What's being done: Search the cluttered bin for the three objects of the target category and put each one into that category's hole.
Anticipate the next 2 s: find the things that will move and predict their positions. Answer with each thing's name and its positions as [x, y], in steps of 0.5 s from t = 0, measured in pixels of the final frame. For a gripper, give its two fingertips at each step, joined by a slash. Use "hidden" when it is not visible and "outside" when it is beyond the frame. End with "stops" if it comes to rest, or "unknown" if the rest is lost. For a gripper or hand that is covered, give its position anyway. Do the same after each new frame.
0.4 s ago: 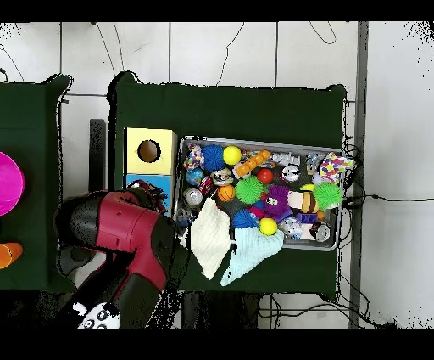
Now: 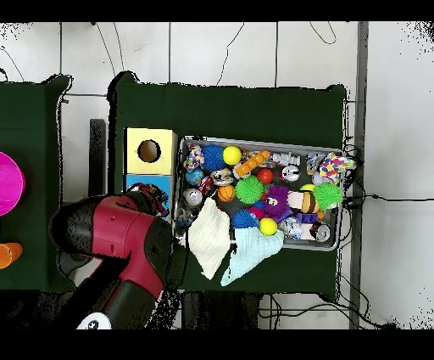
gripper: [170, 196]/[170, 196] [167, 196]/[167, 196] [164, 199]/[164, 199] [160, 201]/[160, 201] [142, 208]/[142, 208]

